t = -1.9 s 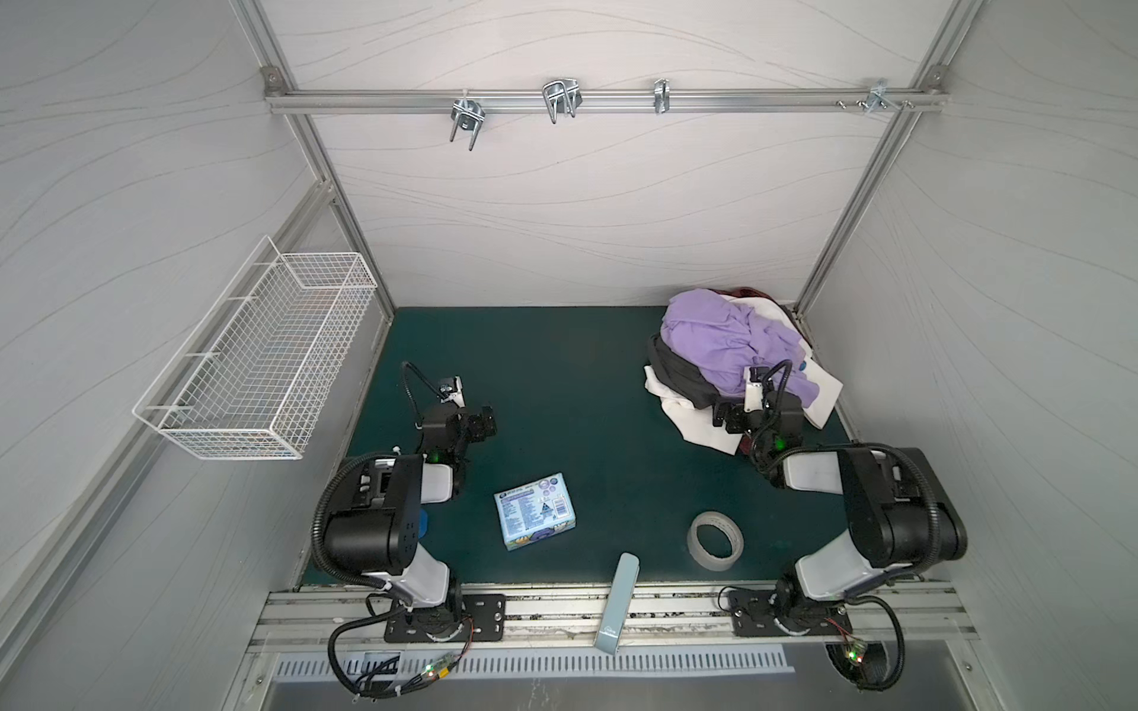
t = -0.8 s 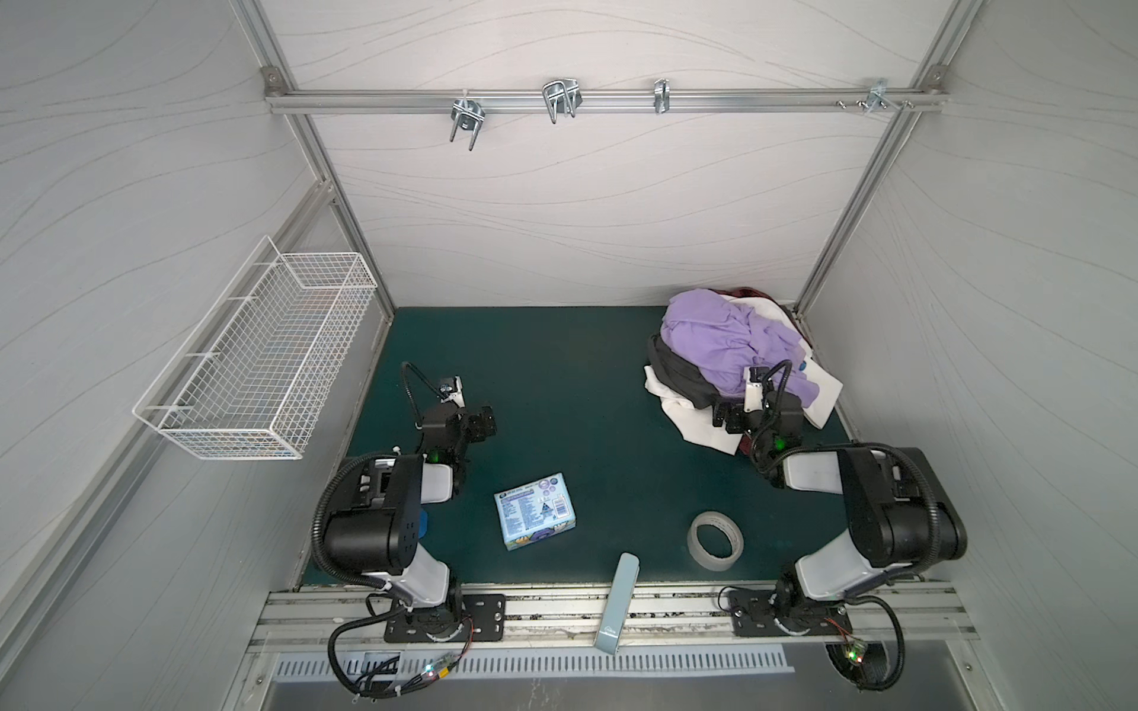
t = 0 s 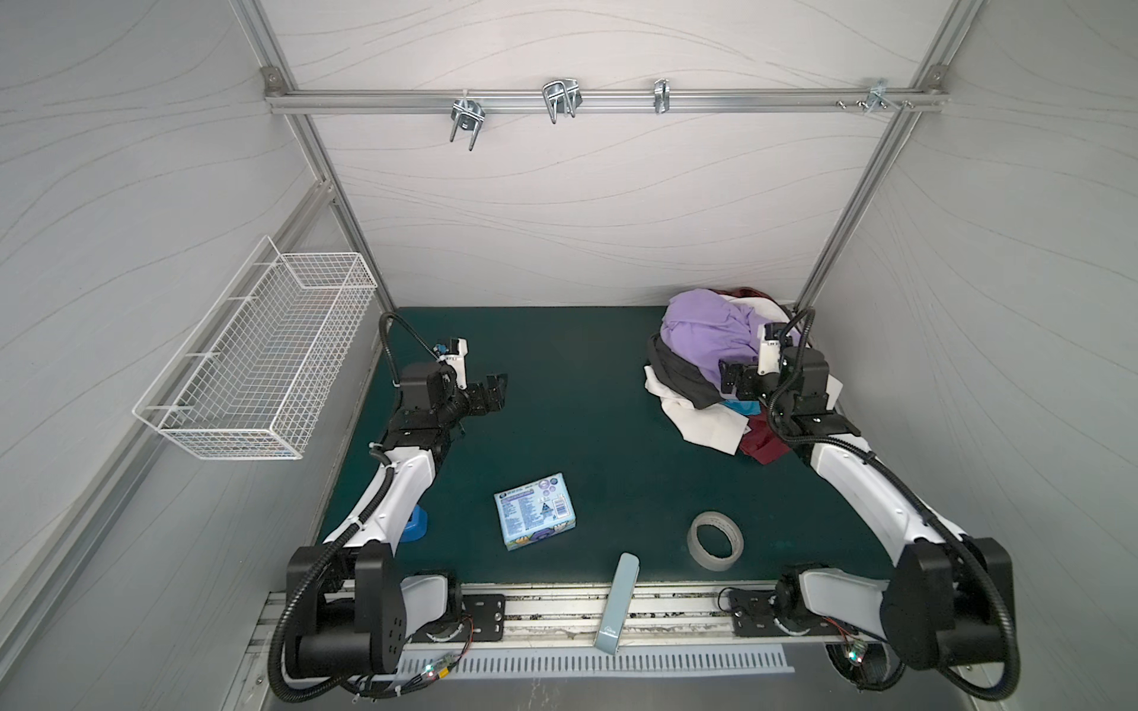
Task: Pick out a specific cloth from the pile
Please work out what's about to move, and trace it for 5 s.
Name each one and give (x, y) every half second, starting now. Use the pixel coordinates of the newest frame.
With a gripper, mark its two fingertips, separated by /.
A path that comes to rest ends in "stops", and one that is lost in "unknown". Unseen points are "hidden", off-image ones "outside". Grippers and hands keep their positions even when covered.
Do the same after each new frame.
dark grey cloth: (690, 366) (690, 366) (690, 366) (690, 366) (690, 366) (690, 366) (690, 364) (690, 363) (694, 344) (706, 329) (714, 322)
purple cloth: (733, 345) (733, 345) (735, 342) (736, 340) (736, 340) (736, 340) (734, 336) (736, 334) (744, 331) (754, 324) (764, 315)
left gripper: (507, 377)/(503, 402) (555, 419)/(573, 430) (558, 424)/(578, 439) stops
right gripper: (722, 389)/(720, 363) (689, 413)/(683, 386) (663, 400)/(660, 374) (652, 391)/(650, 367) (653, 387)/(653, 364) (653, 386)/(653, 364) (651, 376)/(653, 364) (654, 369)/(656, 363) (664, 348)/(665, 343) (679, 325)/(682, 319) (693, 307)/(697, 303)

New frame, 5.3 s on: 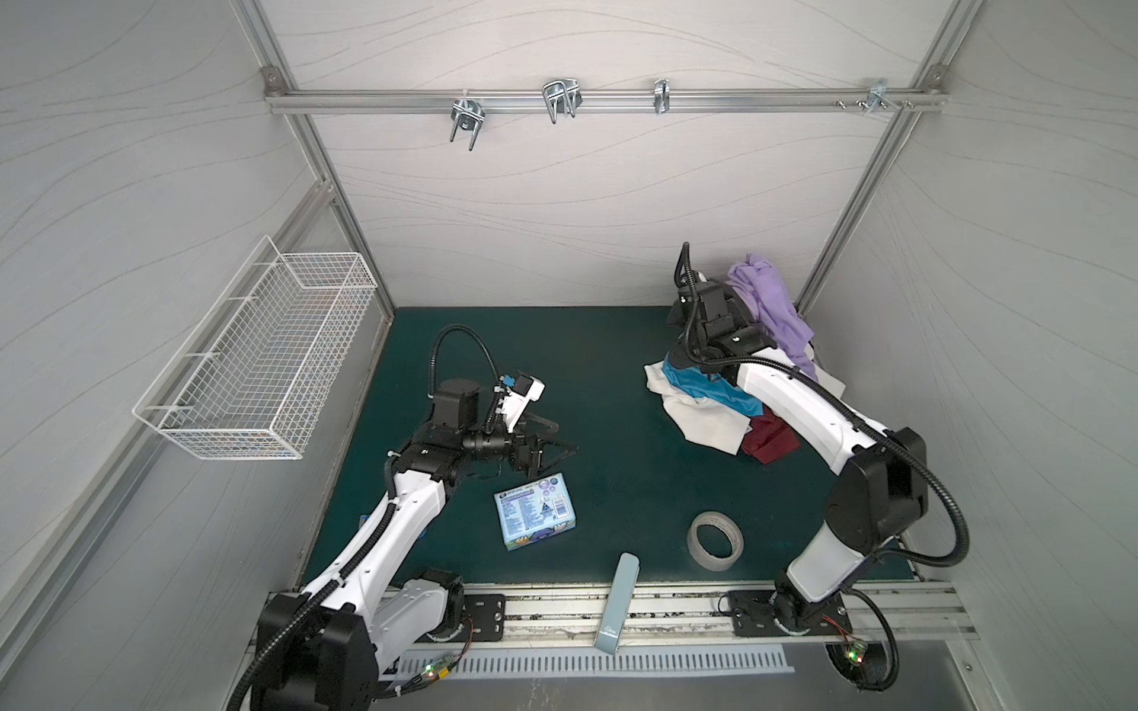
dark grey cloth: (718, 318) (720, 321) (708, 343) (695, 379) (693, 395) (693, 407) (690, 409) (695, 409) (698, 408) (705, 393) (711, 354)
purple cloth: (770, 309) (778, 314) (767, 321) (748, 341) (742, 347) (738, 350) (738, 350) (738, 349) (739, 347) (748, 342) (763, 334)
right gripper: (701, 297)/(706, 293) (717, 275)/(723, 272) (706, 278)/(712, 274) (656, 336)/(660, 331) (639, 376)/(642, 369) (628, 410)/(631, 400) (627, 424)/(625, 404) (634, 416)/(633, 396) (639, 398)/(639, 389) (657, 357)/(660, 350) (692, 298)/(697, 294)

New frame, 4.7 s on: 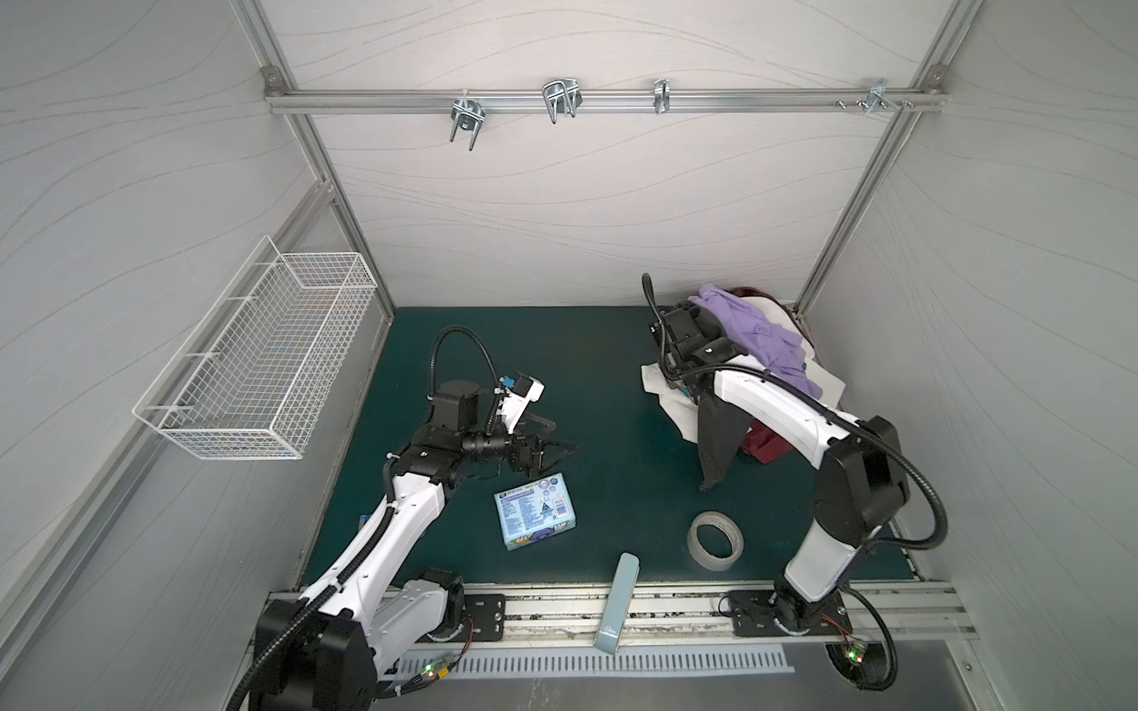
dark grey cloth: (709, 379) (711, 338) (720, 309) (730, 283) (744, 256) (712, 258) (638, 296) (574, 336) (564, 369) (559, 392) (555, 402)
purple cloth: (756, 340) (768, 331) (740, 345) (722, 351) (714, 363) (713, 372) (715, 371) (722, 359) stops
right gripper: (672, 329)/(676, 324) (706, 277)/(711, 274) (724, 240)/(731, 238) (744, 197)/(751, 196) (762, 158)/(769, 158) (718, 155)/(725, 154) (629, 202)/(635, 199) (557, 258)/(562, 254) (545, 310)/(549, 305) (538, 344)/(542, 339) (527, 363)/(531, 358)

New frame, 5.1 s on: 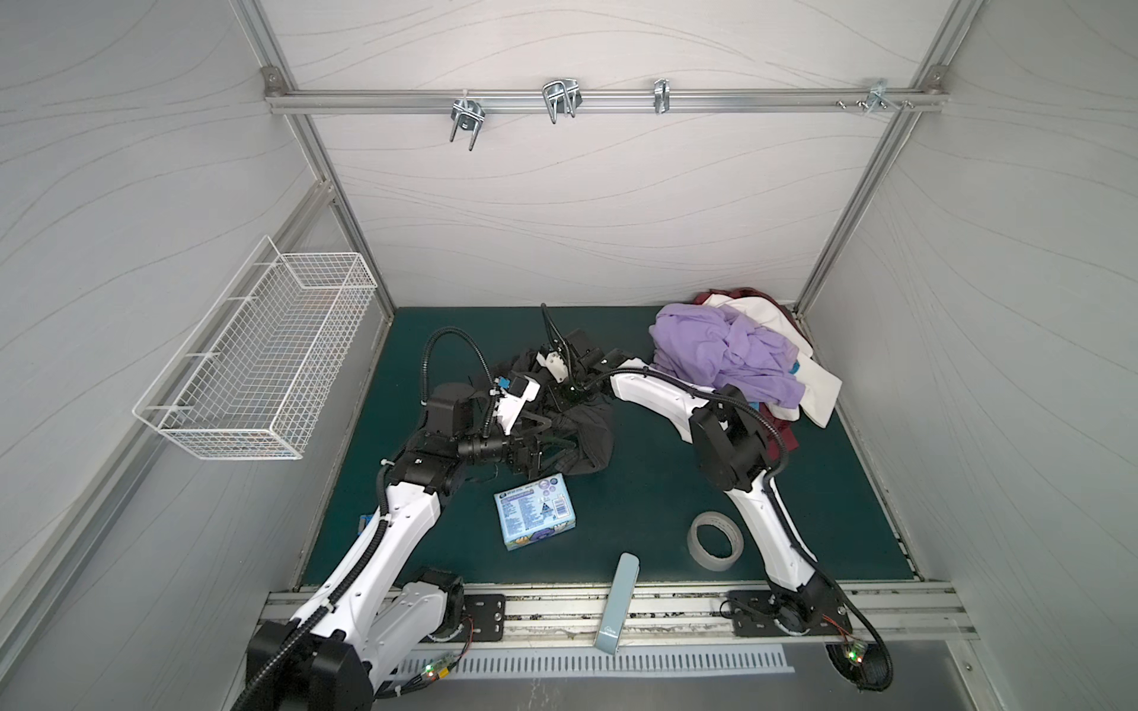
dark grey cloth: (555, 403) (538, 398) (518, 389) (501, 385) (498, 387) stops
left gripper: (553, 423)/(576, 446) (553, 423)/(576, 444) (553, 423)/(576, 444) (553, 423)/(576, 444) (553, 423)/(576, 444) (548, 425)/(571, 450) (541, 423)/(558, 432) (484, 417)/(501, 428) (476, 426)/(489, 439) (494, 419)/(500, 438) (491, 409)/(494, 427)
right gripper: (525, 366)/(528, 361) (513, 355)/(517, 350) (500, 348)/(503, 342) (488, 345)/(493, 337) (482, 355)/(496, 336) (523, 379)/(521, 352) (651, 393)/(642, 370) (729, 423)/(731, 396) (719, 437)/(723, 414) (715, 427)/(718, 406) (715, 427)/(718, 407)

